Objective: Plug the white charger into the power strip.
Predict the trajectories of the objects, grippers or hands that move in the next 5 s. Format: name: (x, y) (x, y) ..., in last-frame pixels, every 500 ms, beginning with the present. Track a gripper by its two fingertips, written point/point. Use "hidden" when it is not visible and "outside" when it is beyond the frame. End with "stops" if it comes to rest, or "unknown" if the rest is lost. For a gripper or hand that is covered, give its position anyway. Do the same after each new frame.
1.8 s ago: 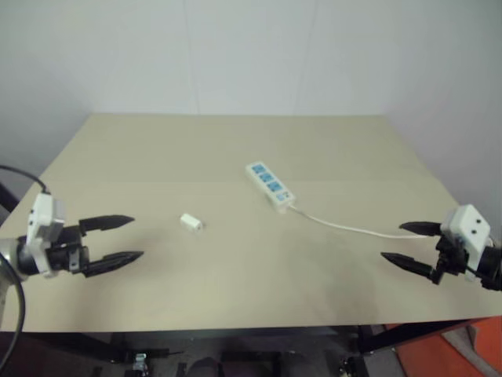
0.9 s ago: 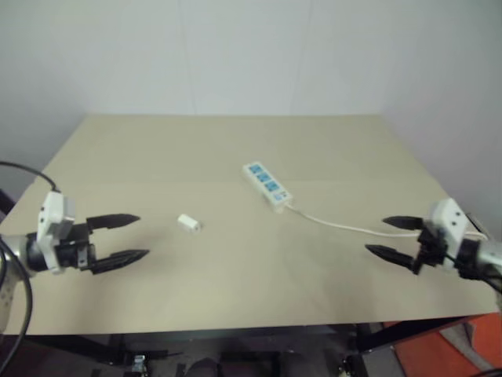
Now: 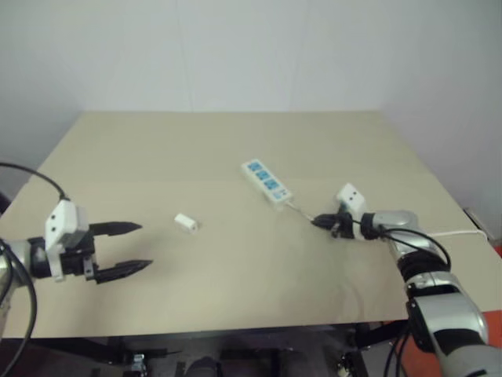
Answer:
white charger: (191, 222) (191, 222) (191, 222) (191, 222) (191, 222) (191, 222) (191, 222) (191, 222) (191, 222) (194, 221) (209, 218)
white power strip with blue sockets: (271, 185) (276, 203) (279, 213) (279, 213) (279, 213) (279, 213) (277, 213) stops
left gripper: (143, 226)/(154, 261) (148, 221)/(158, 256) (154, 218)/(161, 252) (158, 216)/(164, 251) (161, 217)/(167, 251) (163, 216)/(169, 251) (181, 191)/(186, 227) (194, 198)/(193, 227) (200, 211)/(191, 232) (198, 215)/(189, 231) (214, 212)/(206, 227)
right gripper: (313, 219)/(311, 222) (323, 243)/(320, 246) (325, 247)/(314, 258) (313, 226)/(290, 242) (305, 220)/(281, 232) (304, 225)/(277, 234) (303, 225)/(276, 233) stops

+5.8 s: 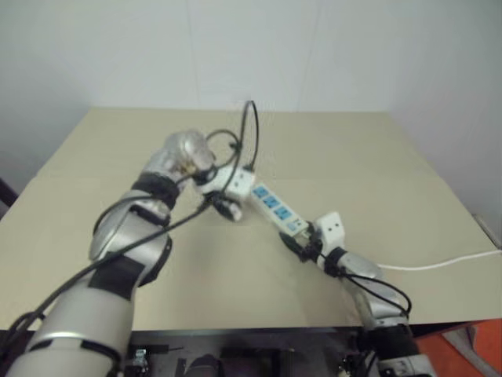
white charger: (235, 211) (250, 206) (247, 217) (246, 228) (251, 236) (254, 242) (254, 241) (251, 244) (251, 246) (252, 246) (255, 246)
white power strip with blue sockets: (275, 212) (264, 224) (251, 239) (240, 251) stops
left gripper: (239, 206)/(235, 221) (256, 199)/(254, 214) (255, 208)/(254, 222) (254, 217)/(256, 229) (259, 225)/(260, 237) (262, 231)/(264, 242) (262, 230)/(264, 242) (259, 233)/(261, 246) (259, 236)/(261, 249) (245, 235)/(247, 252) (221, 231)/(225, 254)
right gripper: (304, 221)/(278, 232) (294, 227)/(275, 244) (280, 232)/(270, 256) (270, 236)/(266, 266) (270, 236)/(266, 266) (270, 236)/(266, 266) (269, 236)/(265, 266) (268, 237)/(264, 267) (268, 238)/(264, 268) (272, 239)/(268, 269) (277, 239)/(274, 270)

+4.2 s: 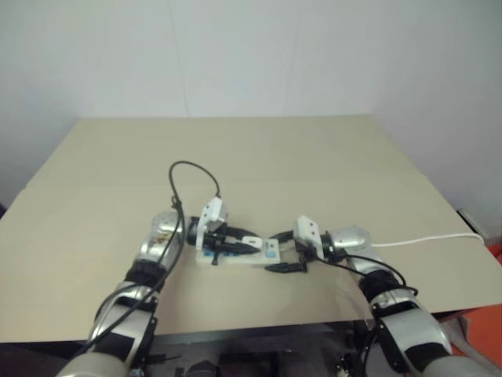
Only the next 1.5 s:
left gripper: (259, 237)/(261, 251) (235, 233)/(238, 253) (211, 229)/(215, 255) (190, 228)/(194, 258)
right gripper: (268, 238)/(264, 268) (274, 239)/(270, 269) (279, 240)/(276, 270) (289, 243)/(290, 273)

